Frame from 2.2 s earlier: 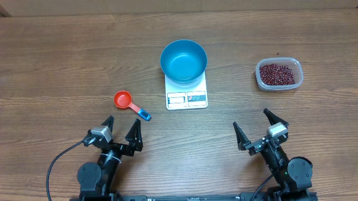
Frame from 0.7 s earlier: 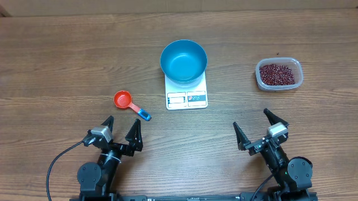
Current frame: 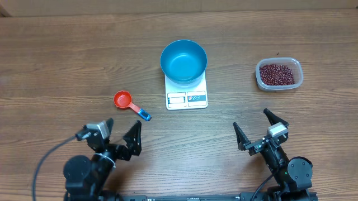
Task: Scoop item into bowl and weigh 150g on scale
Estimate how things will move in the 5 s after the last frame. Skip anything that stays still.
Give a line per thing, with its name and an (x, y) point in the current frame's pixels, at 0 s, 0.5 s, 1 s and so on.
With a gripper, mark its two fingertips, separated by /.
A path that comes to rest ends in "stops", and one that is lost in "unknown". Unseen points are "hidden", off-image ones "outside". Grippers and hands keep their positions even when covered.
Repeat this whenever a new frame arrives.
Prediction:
red measuring scoop with blue handle: (130, 104) (130, 104) (130, 104) (130, 104) (130, 104) (131, 104) (131, 102) (132, 95) (134, 87) (157, 90) (174, 95)
robot's left gripper: (115, 120)/(140, 123) (111, 99)/(136, 92) (124, 106)/(145, 94) (127, 120)/(146, 103) (129, 112)/(147, 95) (129, 112)/(144, 97) (134, 105)/(140, 100) (139, 104)/(140, 103) (139, 88)/(141, 86) (165, 92)/(167, 90) (176, 97)/(177, 94)
robot's right gripper: (236, 123)/(264, 110) (236, 123)/(264, 110) (236, 123)/(264, 110) (236, 123)/(264, 110) (236, 123)/(264, 110) (236, 123)/(264, 110) (236, 123)/(264, 110) (236, 123)/(264, 110) (236, 123)/(264, 110) (234, 124)/(256, 114) (238, 122)/(241, 122)

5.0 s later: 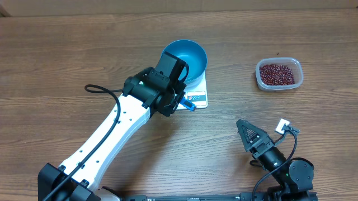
red measuring scoop with blue handle: (174, 95) (176, 96) (177, 97) (177, 97) (178, 97) (178, 97) (178, 97) (188, 95) (210, 90) (242, 89) (267, 88)
robot's left gripper: (176, 97)/(177, 94) (180, 97)/(181, 95) (180, 98)/(181, 95) (180, 98)/(181, 95) (181, 98)/(182, 95) (182, 98)/(183, 95) (182, 98)/(183, 95) (177, 105)/(195, 83) (159, 86)/(188, 76) (168, 83)/(173, 81) (186, 88)/(186, 88)
robot's right gripper: (238, 122)/(241, 122) (230, 127)/(237, 123) (205, 117)/(215, 111) (187, 110)/(196, 105) (190, 106)/(196, 103) (186, 104)/(192, 102) (188, 100)/(189, 100) (195, 98)/(195, 98) (221, 97)/(221, 97) (254, 97)/(254, 97) (271, 96)/(271, 96)

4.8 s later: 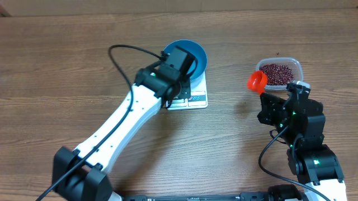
red measuring scoop with blue handle: (261, 88) (276, 87) (275, 85) (275, 85) (275, 85) (275, 85) (275, 85) (275, 85) (275, 84) (273, 84) (270, 86)
robot's left gripper: (176, 88)/(177, 88) (193, 90)/(193, 90) (193, 93)/(193, 93) (192, 93)/(192, 93) (190, 93)/(190, 93) (189, 95)/(189, 95) (190, 94)/(190, 94) (189, 95)/(189, 95) (193, 96)/(193, 96) (177, 83)/(178, 83) (151, 82)/(167, 92)
robot's right gripper: (265, 97)/(265, 97) (280, 95)/(280, 95) (279, 94)/(279, 94) (279, 94)/(279, 94) (279, 93)/(279, 93) (279, 93)/(279, 93) (279, 93)/(279, 93) (279, 93)/(279, 93) (279, 92)/(279, 92) (277, 92)/(277, 92) (275, 95)/(275, 95)

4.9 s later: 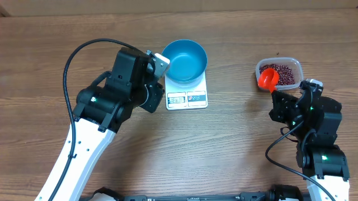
red measuring scoop with blue handle: (271, 86) (267, 87) (286, 70) hidden hidden hidden (286, 77) (285, 77) (285, 78) (284, 79) (289, 78)
robot's left gripper: (153, 84)/(159, 88) (149, 80)/(175, 96) stops
robot's right gripper: (275, 94)/(275, 94) (270, 98)/(270, 98) (290, 80)/(290, 80) (299, 75)/(299, 75) (294, 75)/(294, 75) (279, 77)/(279, 77) (284, 78)/(284, 78) (282, 79)/(282, 79) (286, 81)/(286, 81) (285, 83)/(285, 83) (295, 82)/(295, 82)

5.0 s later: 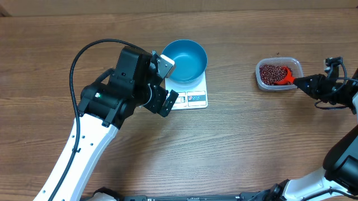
red measuring scoop with blue handle: (289, 78) (292, 73) (295, 68) (274, 65) (238, 62) (202, 60) (196, 56) (198, 56) (201, 55) (200, 56) (199, 58)
robot's right gripper: (295, 82)/(295, 82) (298, 80)/(298, 80) (307, 76)/(308, 76) (284, 72)/(284, 72) (240, 64)/(240, 64) (207, 64)/(207, 64) (208, 58)/(208, 58) (210, 58)/(210, 58) (208, 60)/(208, 60) stops

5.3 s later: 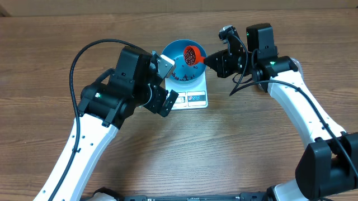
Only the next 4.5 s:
red measuring scoop with blue handle: (199, 58) (197, 58) (195, 59) (198, 59) (197, 59) (195, 59) (194, 59) (206, 54) (267, 45) (292, 65)
robot's right gripper: (207, 61)/(207, 61) (207, 61)/(207, 61) (203, 63)/(203, 63) (204, 64)/(204, 64) (203, 63)/(203, 63) (202, 65)/(202, 65) (201, 66)/(201, 66) (203, 60)/(203, 60) (277, 55)/(277, 55) (297, 73)/(297, 73)

